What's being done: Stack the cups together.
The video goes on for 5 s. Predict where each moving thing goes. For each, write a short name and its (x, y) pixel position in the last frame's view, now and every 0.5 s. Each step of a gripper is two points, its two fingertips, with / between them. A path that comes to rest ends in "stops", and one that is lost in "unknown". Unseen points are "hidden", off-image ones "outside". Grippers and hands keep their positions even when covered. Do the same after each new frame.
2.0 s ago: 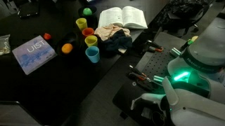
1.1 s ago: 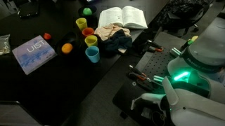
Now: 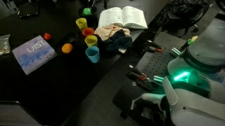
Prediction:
orange cup: (89, 34) (89, 34) (89, 34) (89, 34) (89, 34) (89, 34) (88, 31) (88, 28) (89, 29) (90, 31) (90, 35)
gripper: (105, 9)/(93, 13) (99, 18)/(88, 23) (95, 23)/(85, 29) (94, 24)/(85, 30) (95, 28)/(88, 33) (94, 31)/(92, 32) (94, 29)/(93, 30) (91, 20)/(90, 21) (93, 20)/(93, 21) (95, 26)/(94, 27) (95, 30)/(94, 30)

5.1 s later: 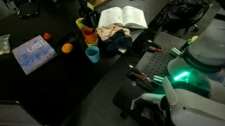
blue cup: (93, 54) (93, 54) (93, 54) (93, 54) (93, 54) (93, 54) (93, 54) (93, 55) (93, 57) (92, 54) (89, 41)
gripper: (95, 31)/(95, 32) (98, 31)/(93, 35) (100, 29)/(90, 35) (97, 35)/(86, 42) (94, 44)/(84, 54) (95, 48)/(87, 59) (93, 52)/(88, 63) (92, 58)/(90, 62) (91, 59)/(91, 60) (91, 57)/(91, 58) (87, 41)/(87, 42)

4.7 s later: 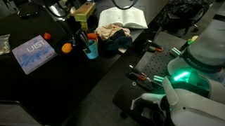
blue cup: (91, 49) (88, 33) (87, 29) (86, 26) (88, 31) (89, 34) stops
gripper: (89, 51)/(89, 51) (87, 35)/(87, 36) (86, 29)/(86, 30) (84, 28)/(84, 29) (86, 31)/(85, 32) (87, 28)/(85, 34) (83, 16)/(79, 25) (83, 16)/(79, 25) (83, 18)/(79, 26) (83, 23)/(82, 26) (82, 22)/(82, 23)

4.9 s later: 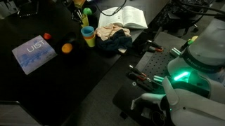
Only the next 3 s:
yellow cup: (84, 21) (81, 13) (85, 13) (88, 21) (87, 25) (87, 29) (88, 31)
gripper: (83, 23)/(83, 23) (79, 15)/(79, 16) (82, 13)/(82, 13) (86, 22)/(86, 23) (83, 26)/(83, 27) (85, 25)/(82, 29) (91, 13)/(83, 21)

